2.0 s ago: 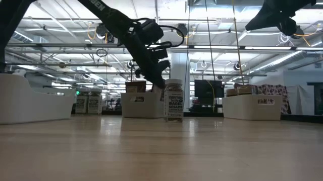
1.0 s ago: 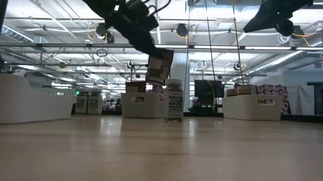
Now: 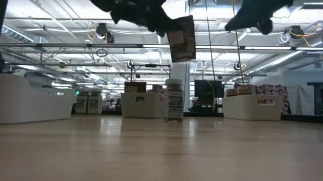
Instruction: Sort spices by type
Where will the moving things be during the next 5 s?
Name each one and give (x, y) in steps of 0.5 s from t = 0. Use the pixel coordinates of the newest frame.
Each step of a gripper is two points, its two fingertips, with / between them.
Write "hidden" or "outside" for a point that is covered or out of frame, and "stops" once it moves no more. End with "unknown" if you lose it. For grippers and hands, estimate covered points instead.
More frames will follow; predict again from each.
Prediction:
red-brown spice packet: (182, 39) (186, 30) (189, 20) (191, 17) (191, 19) (191, 21) (194, 24) (199, 32) (197, 39) (195, 40) (194, 40)
robot's left gripper: (182, 27)/(182, 27) (186, 15)/(186, 15) (187, 9)/(187, 9) (188, 4)/(188, 4) (188, 5)/(188, 4) (187, 15)/(185, 4) (173, 18)/(176, 3) (168, 26)/(172, 11) (176, 36)/(182, 22) (183, 40)/(189, 26) (191, 41)/(195, 27)
robot's right gripper: (226, 30)/(226, 30) (207, 23)/(211, 31) (195, 22)/(198, 34) (185, 26)/(188, 36) (186, 31)/(187, 34) (187, 33)/(188, 35) (190, 39)/(192, 40) (203, 45)/(205, 43) (204, 54)/(205, 51) (202, 51)/(203, 49) (199, 52)/(200, 49)

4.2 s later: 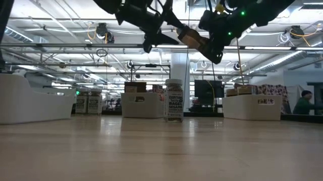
red-brown spice packet: (195, 41) (194, 40) (194, 40) (194, 38) (185, 40) (165, 48) (155, 57) (153, 69) (151, 85) (150, 94) (150, 97)
robot's left gripper: (179, 43)/(186, 29) (184, 41)/(190, 27) (191, 41)/(196, 28) (193, 35)/(194, 34) (191, 35)/(191, 35) (168, 39)/(168, 39) (148, 51)/(148, 51) (150, 64)/(150, 64) (147, 85)/(147, 85) (145, 96)/(145, 96) (144, 95)/(146, 95)
robot's right gripper: (203, 52)/(204, 50) (200, 51)/(201, 49) (200, 52)/(201, 49) (199, 52)/(200, 49) (195, 47)/(199, 39) (204, 59)/(210, 52) (210, 49)/(217, 45) (208, 49)/(216, 46) (209, 51)/(218, 48) stops

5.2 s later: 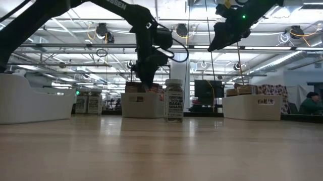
robot's left gripper: (146, 89)/(150, 88) (148, 60)/(151, 58) (143, 17)/(145, 11) (136, 41)/(136, 35) (104, 70)/(107, 69) (102, 78)/(100, 78) (102, 85)/(98, 85) (105, 83)/(102, 85) (106, 83)/(101, 86) (100, 93)/(96, 94) (99, 99)/(95, 100)
robot's right gripper: (208, 51)/(217, 49) (205, 49)/(211, 48) (199, 29)/(202, 35) (203, 30)/(206, 38) (209, 35)/(212, 44) (210, 38)/(213, 45) (214, 41)/(216, 48) (214, 42)/(216, 49) (214, 42)/(216, 49) (214, 42)/(217, 49) (217, 44)/(218, 51)

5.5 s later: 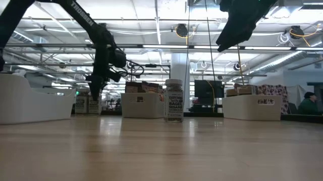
white-lidded seasoning jar: (95, 103) (104, 84) (105, 64) (91, 43) (48, 54) (34, 74) (38, 90) (36, 93) (34, 97) stops
robot's left gripper: (98, 99)/(95, 101) (106, 84)/(105, 84) (106, 64)/(106, 61) (91, 46)/(92, 40) (49, 56)/(51, 50) (33, 72)/(40, 71) (34, 86)/(43, 86) (33, 86)/(43, 87) (30, 86)/(47, 88) (50, 80)/(62, 80) (91, 59)/(93, 48)
robot's right gripper: (216, 44)/(218, 51) (216, 44)/(218, 51) (215, 43)/(217, 50) (207, 36)/(210, 43) (202, 35)/(205, 40) (202, 36)/(205, 40) (204, 38)/(207, 43) (204, 39)/(207, 43) (204, 39)/(207, 43) (204, 39)/(207, 43) (196, 26)/(199, 34)

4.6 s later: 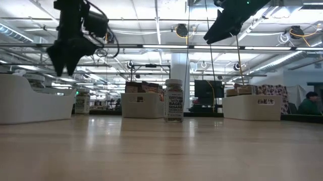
robot's left gripper: (57, 78)/(68, 77) (96, 54)/(95, 40) (81, 33)/(62, 8) outside outside outside outside outside outside outside (9, 20)/outside
robot's right gripper: (204, 39)/(207, 43) (193, 22)/(196, 31) outside/(170, 8) outside outside outside outside outside outside outside outside

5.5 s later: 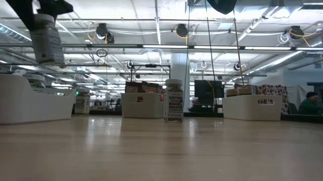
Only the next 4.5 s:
white-lidded seasoning jar: (47, 40) (52, 61) (51, 83) (51, 88) (52, 94) (52, 97) stops
robot's left gripper: (49, 36)/(32, 32) (57, 55)/(43, 52) (55, 75)/(41, 73) (54, 86)/(40, 85) (57, 87)/(39, 85) (72, 75)/(57, 73) (109, 47)/(105, 39) (149, 16)/outside outside outside

